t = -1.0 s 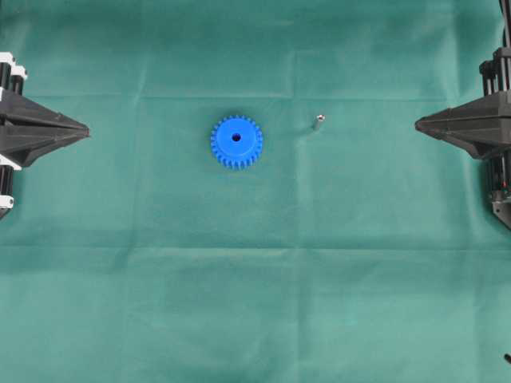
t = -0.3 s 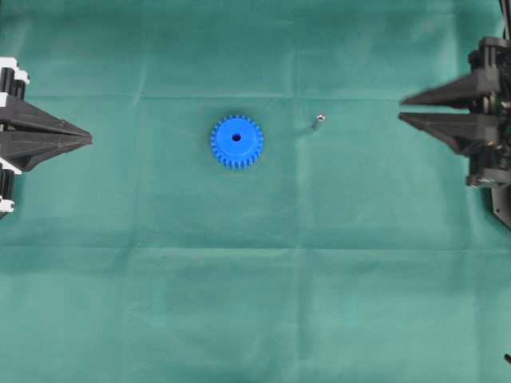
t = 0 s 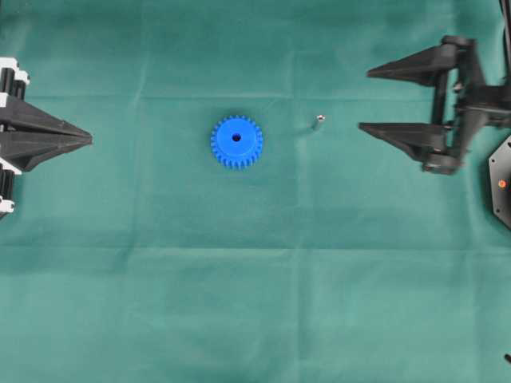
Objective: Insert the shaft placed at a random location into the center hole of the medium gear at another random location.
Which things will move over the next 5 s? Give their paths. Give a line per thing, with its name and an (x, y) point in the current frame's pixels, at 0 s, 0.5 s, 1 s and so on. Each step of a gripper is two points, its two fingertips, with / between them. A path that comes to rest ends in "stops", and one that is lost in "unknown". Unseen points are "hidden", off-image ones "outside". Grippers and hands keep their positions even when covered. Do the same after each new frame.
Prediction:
small metal shaft: (319, 122) (319, 122) (319, 122) (319, 122) (318, 121) (318, 114) (317, 110) (299, 113) (255, 117) (237, 121) (232, 123)
robot's right gripper: (353, 124)/(361, 68) (316, 132)/(326, 88) (308, 135)/(320, 96) (308, 129)/(317, 102) (311, 119)/(313, 113) (312, 110)/(314, 103) (313, 105)/(315, 99) (291, 108)/(293, 101) (242, 115)/(244, 108) (223, 117)/(225, 110) (222, 120)/(224, 113)

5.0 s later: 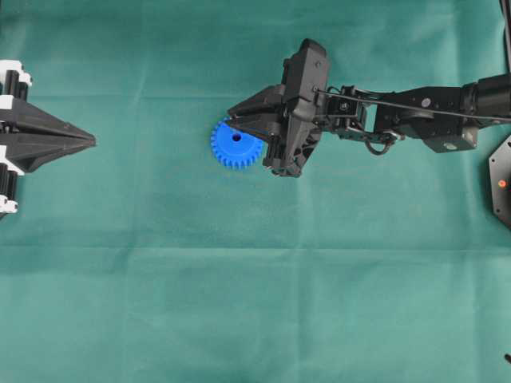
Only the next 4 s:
small metal shaft: (232, 123) (235, 130) (236, 135) stops
robot's right gripper: (222, 120)/(224, 113) (224, 125)/(225, 119) (226, 133)/(227, 126) (227, 135)/(228, 128) (227, 135)/(228, 129) (223, 152)/(232, 111) (219, 142)/(229, 99) (221, 139)/(230, 95) (257, 140)/(266, 94)

